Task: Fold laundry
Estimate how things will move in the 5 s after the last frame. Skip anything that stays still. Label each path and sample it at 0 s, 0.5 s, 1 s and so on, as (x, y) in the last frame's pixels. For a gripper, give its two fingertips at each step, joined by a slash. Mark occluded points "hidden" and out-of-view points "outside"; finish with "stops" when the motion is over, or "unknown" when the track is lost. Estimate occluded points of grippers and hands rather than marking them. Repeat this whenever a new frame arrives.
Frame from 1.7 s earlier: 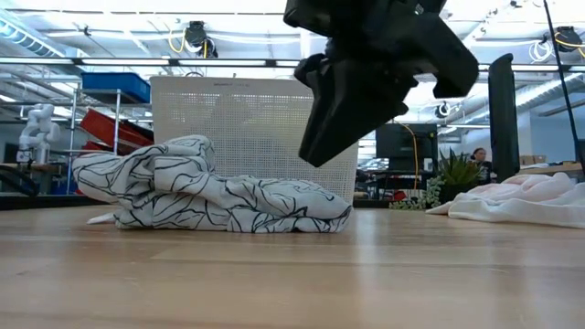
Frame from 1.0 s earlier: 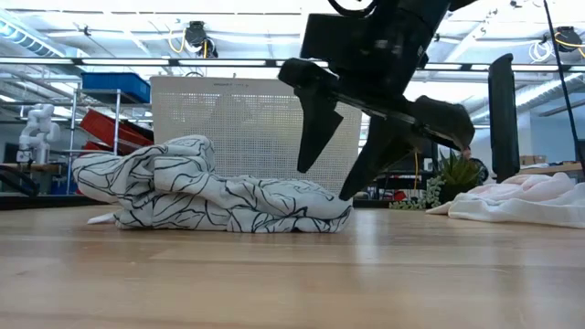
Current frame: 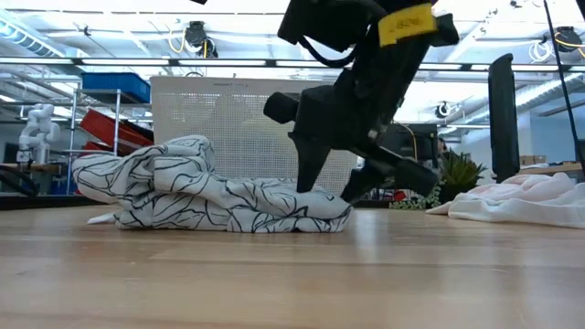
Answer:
black-and-white patterned cloth: (203, 192) (227, 140) (250, 88) (274, 37) (271, 33) (243, 75) hidden hidden hidden hidden hidden
robot's left gripper: outside outside outside outside outside (209, 33)/(218, 27) (206, 47)/(215, 42) (205, 31)/(214, 24) (200, 10)/(207, 4) (203, 17)/(210, 13) (203, 19)/(210, 14)
robot's right gripper: (328, 223)/(300, 204) (311, 169)/(311, 169) (308, 24)/(308, 24) outside outside (248, 32)/(248, 32) (290, 108)/(290, 108) (302, 100)/(301, 99) (270, 35)/(271, 39) (230, 90)/(230, 90) (214, 159)/(214, 159)

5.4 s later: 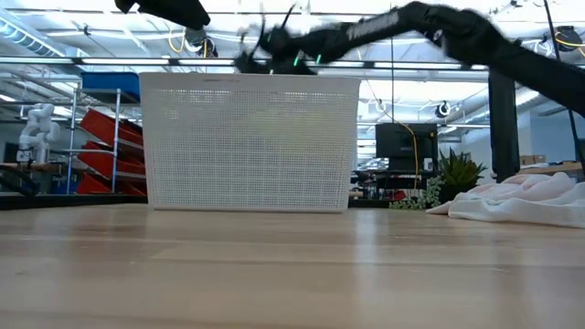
pink underwear with tag: (514, 193) (514, 193) (514, 193) (514, 193) (514, 193) (514, 193) (493, 180) (415, 130) (337, 81) (415, 168) (408, 184)
robot's left gripper: (203, 19)/(210, 14) (207, 15)/(214, 9) (208, 14)/(215, 8) (209, 17)/(217, 11) (238, 38)/(246, 32) (314, 43)/(318, 31) (307, 21)/(309, 7) (242, 22)/(245, 11) (230, 12)/outside stops
robot's right gripper: (216, 117)/(216, 117) (271, 20)/(271, 20) outside (473, 76)/(473, 76) (542, 140)/(546, 141) (514, 169)/(529, 169) (521, 187)/(528, 185) (466, 138)/(466, 138) outside (404, 57)/(404, 60) (390, 51)/(389, 67)

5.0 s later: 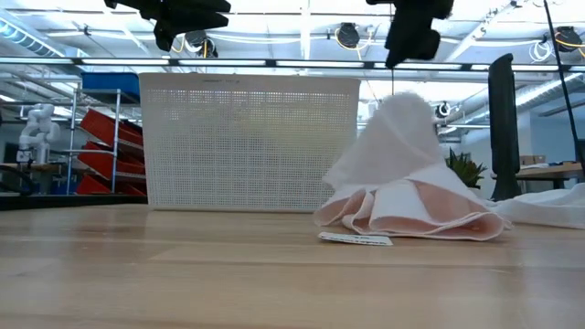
pink underwear with tag: (408, 183) (411, 207) (411, 208) (411, 209) (413, 211) (406, 198) (398, 151) (353, 92) (346, 83) (344, 87) (345, 90)
robot's left gripper: (230, 12)/outside (230, 10)/outside (230, 10)/outside (230, 10)/outside (230, 10)/outside (230, 10)/outside (231, 2)/outside outside (292, 19)/(291, 7) (333, 69)/(339, 62) (322, 91)/(329, 91)
robot's right gripper: (392, 53)/(390, 69) (460, 45)/(445, 62) (498, 141)/(475, 147) (490, 206)/(473, 203) (505, 254)/(489, 245) (479, 192)/(478, 192) (404, 57)/(404, 57) outside outside outside outside

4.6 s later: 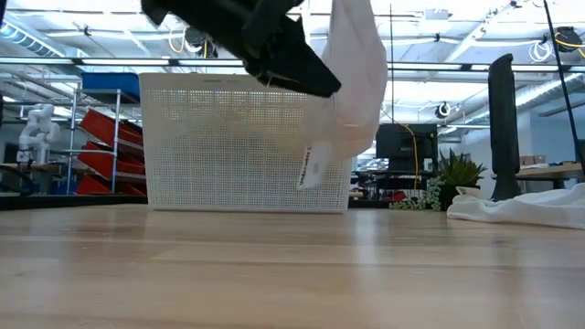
pink underwear with tag: (344, 88) (345, 91) (352, 90) (362, 84) (366, 84) (353, 97) (340, 110) (327, 122) (343, 137) (344, 143) (334, 140)
robot's left gripper: (334, 80)/(341, 74) (319, 93)/(325, 96) (304, 136)/(318, 157) (336, 120)/(358, 137) (344, 105)/(369, 116) (377, 72)/(378, 73) outside (241, 34)/(241, 34) outside (330, 25)/(330, 24) (330, 24)/(330, 23)
robot's right gripper: outside outside outside outside outside outside (391, 12)/(391, 13) (442, 87)/(442, 87) (479, 103)/(479, 103) (376, 60)/(376, 60) (346, 31)/(344, 33)

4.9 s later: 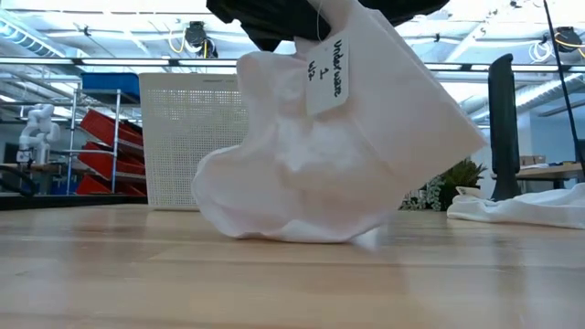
pink underwear with tag: (336, 139) (323, 143) (309, 148) (324, 127) (326, 90) (282, 10) hidden hidden hidden hidden hidden
robot's left gripper: (330, 23)/(330, 22) (344, 17)/(344, 17) (341, 31)/(341, 28) (299, 69)/(298, 58) (224, 51)/(221, 45) (178, 75)/(178, 68) (195, 23)/(193, 8) (195, 1)/outside outside stops
robot's right gripper: (347, 30)/(346, 30) (353, 29)/(336, 44) (333, 66)/(318, 78) (329, 88)/(328, 89) (345, 21)/(344, 21) outside (293, 57)/(293, 57) (286, 136)/(286, 136) (290, 138)/(292, 137) (290, 85)/(296, 84) (336, 54)/(340, 62)

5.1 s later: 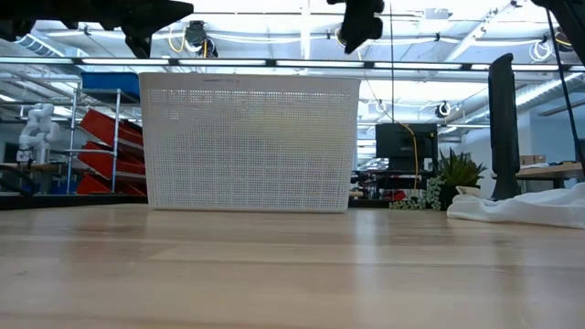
white cloth: (530, 208) (530, 208) (530, 208) (530, 208) (530, 208) (459, 201) (388, 194) (413, 216) stops
robot's left gripper: outside outside outside outside outside outside outside outside (245, 32)/(244, 15) (311, 124)/(315, 115) (323, 195)/(330, 190)
robot's right gripper: (343, 44)/(346, 56) (416, 13)/(406, 35) (555, 160)/(538, 170) (558, 206)/(548, 204) (542, 222)/(541, 222) (416, 57)/(416, 57) (409, 52)/(409, 52) (395, 131)/(392, 142) (415, 91)/(407, 113) (502, 151)/(494, 158) (526, 190)/(517, 202)

